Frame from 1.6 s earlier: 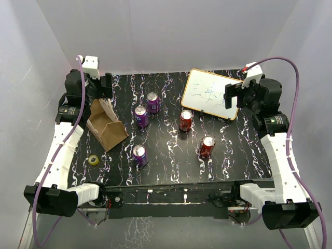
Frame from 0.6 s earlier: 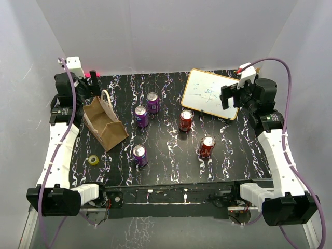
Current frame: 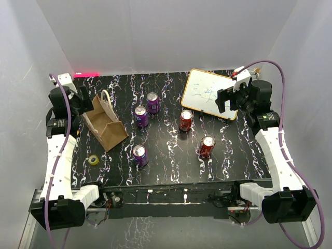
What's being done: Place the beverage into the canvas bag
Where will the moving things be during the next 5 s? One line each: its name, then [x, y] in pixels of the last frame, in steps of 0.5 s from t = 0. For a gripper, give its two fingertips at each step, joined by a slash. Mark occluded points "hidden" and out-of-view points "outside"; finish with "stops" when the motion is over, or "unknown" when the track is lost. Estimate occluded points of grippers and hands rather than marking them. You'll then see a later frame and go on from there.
brown canvas bag: [105, 123] [113, 124] [121, 125] stops
purple soda can: [141, 117] [141, 117] [141, 117] [141, 117] [141, 117] [141, 117] [141, 117] [141, 117] [141, 117] [138, 110] [134, 100]
robot's left gripper: [68, 105]/[86, 100] [95, 105]/[96, 105] [107, 108]/[108, 108] [108, 106]/[109, 107] [108, 107]/[109, 107] [97, 100]/[113, 102] [136, 85]/[150, 96] [141, 105]/[152, 116] [137, 105]/[148, 117] [138, 111]/[145, 119] [141, 98]/[149, 106]
robot's right gripper: [216, 100]/[235, 92] [214, 103]/[232, 94] [201, 111]/[215, 99] [186, 126]/[196, 112] [180, 129]/[189, 115] [181, 124]/[192, 110] [195, 118]/[208, 106] [199, 117]/[213, 105] [199, 118]/[213, 106] stops

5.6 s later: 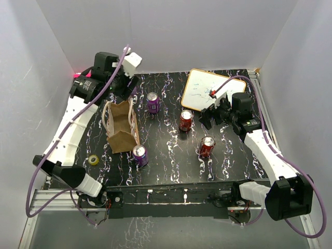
purple soda can: [129, 88] [117, 98] [119, 104] [121, 109] [121, 111] [120, 111] [120, 112] [122, 115] [125, 117] [127, 116] [130, 117]
robot's left gripper: [117, 81]/[129, 90] [108, 92]/[120, 100] [107, 97]/[119, 105] [112, 103]/[123, 110] [113, 104]/[122, 112] [115, 105]/[125, 112] [114, 106]/[124, 112] [116, 108]/[126, 114] [120, 111]/[129, 116] [124, 111]/[133, 115] [126, 111]/[136, 116]

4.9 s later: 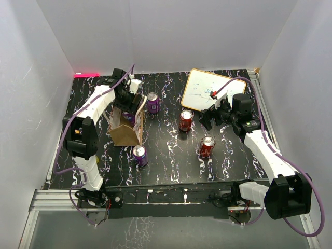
purple soda can: [153, 103] [153, 103] [153, 103] [153, 103] [153, 103] [153, 103] [153, 103] [153, 103] [153, 102] [146, 98] [133, 95]
robot's left gripper: [125, 111]/[135, 115] [126, 110]/[138, 116] [121, 97]/[136, 104] [131, 79]/[146, 88] [146, 85]/[160, 94] [147, 97]/[160, 104] [148, 100]/[158, 105] [147, 99]/[158, 105] [149, 100]/[158, 104] [145, 83]/[155, 89] [126, 84]/[137, 92]

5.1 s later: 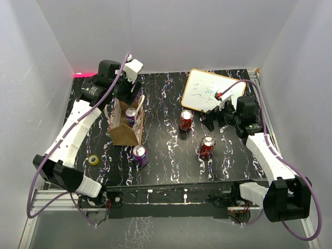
purple soda can: [131, 95] [125, 100] [124, 104] [121, 104] [119, 104] [120, 104] [121, 106] [123, 109] stops
robot's left gripper: [123, 87]/[134, 95] [114, 94]/[126, 101] [117, 98]/[128, 105] [115, 97]/[126, 103] [114, 97]/[125, 103] [114, 97]/[125, 103] [117, 99]/[127, 104] [119, 103]/[129, 108] [119, 106]/[130, 111] [118, 106]/[130, 111] [117, 102]/[130, 108]

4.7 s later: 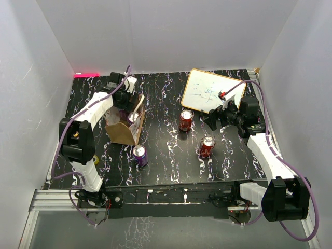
purple soda can: [140, 155] [140, 155] [140, 155] [140, 155] [140, 155] [140, 155] [141, 155] [144, 153] [132, 122] [118, 111] [116, 108]
robot's left gripper: [118, 105]/[130, 110] [116, 98]/[130, 104] [111, 81]/[129, 88] [117, 100]/[132, 111] [128, 138]/[137, 152] [133, 145]/[140, 161] [138, 149]/[142, 160] [141, 144]/[145, 155] [126, 116]/[132, 126] [107, 105]/[118, 113] [107, 100]/[118, 107]

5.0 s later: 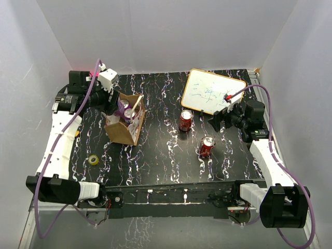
purple soda can: [116, 107] [119, 109] [116, 110] [116, 113] [118, 115] [119, 118] hidden hidden hidden hidden [120, 117]
robot's left gripper: [107, 100]/[118, 107] [111, 101]/[121, 108] [109, 104]/[119, 111] [111, 108]/[121, 114] [112, 113]/[122, 118] [114, 117]/[124, 122] [114, 117]/[123, 123] [114, 118]/[124, 124] [114, 117]/[124, 122] [114, 113]/[124, 118] [113, 110]/[125, 117]

